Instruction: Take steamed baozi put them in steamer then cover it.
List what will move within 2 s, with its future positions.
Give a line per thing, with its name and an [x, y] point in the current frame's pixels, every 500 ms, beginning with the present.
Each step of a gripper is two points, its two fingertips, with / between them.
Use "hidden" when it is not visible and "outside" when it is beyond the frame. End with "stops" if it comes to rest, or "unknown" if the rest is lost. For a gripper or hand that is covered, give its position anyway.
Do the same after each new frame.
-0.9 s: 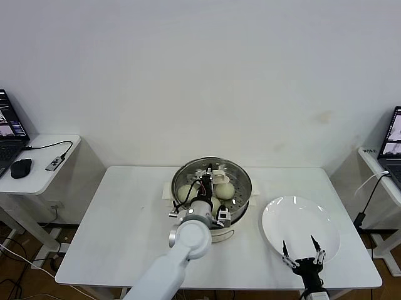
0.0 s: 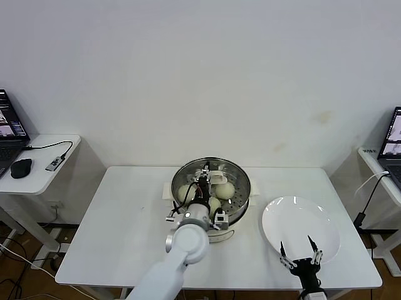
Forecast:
robot's left gripper: [209, 161]/[210, 168] [189, 170]/[200, 188] [140, 207]/[169, 216] [119, 239]/[148, 240] unknown
robot's right gripper: [308, 236]/[282, 241] [309, 236]/[283, 241] [303, 236]/[277, 242] [299, 244]/[274, 250] unknown

